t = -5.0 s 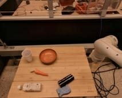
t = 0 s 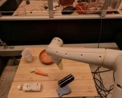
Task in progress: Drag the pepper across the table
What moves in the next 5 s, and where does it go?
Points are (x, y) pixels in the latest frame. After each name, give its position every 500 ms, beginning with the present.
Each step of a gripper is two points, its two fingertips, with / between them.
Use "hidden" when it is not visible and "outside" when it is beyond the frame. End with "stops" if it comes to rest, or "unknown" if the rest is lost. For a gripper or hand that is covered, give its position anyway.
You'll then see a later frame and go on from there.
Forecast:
robot gripper with yellowish fingers: (61, 70)/(63, 68) (60, 70)/(61, 69) (58, 71)/(59, 69) (57, 72)/(58, 69) (55, 72)/(56, 70) (54, 73)/(55, 70) (52, 73)/(53, 71) (51, 74)/(52, 71) (49, 74)/(50, 72) (47, 75)/(48, 72) (46, 75)/(47, 73)

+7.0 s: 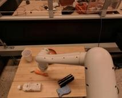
robot gripper with yellowish fingers: (43, 74)/(45, 72) (43, 75)/(45, 73) (43, 75)/(44, 73) (42, 75)/(44, 73) (42, 75)/(44, 73) (41, 75)/(43, 73) (41, 75)/(43, 73) (44, 75)/(45, 73) (46, 75)/(47, 72) (48, 79)/(49, 76) (48, 79)/(49, 76)

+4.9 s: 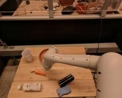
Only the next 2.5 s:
robot gripper with yellowish fingers: (48, 79)/(49, 76) (48, 79)/(49, 76) (48, 78)/(49, 75) (44, 80)/(46, 77) (41, 82)/(42, 79) (38, 83)/(39, 80)

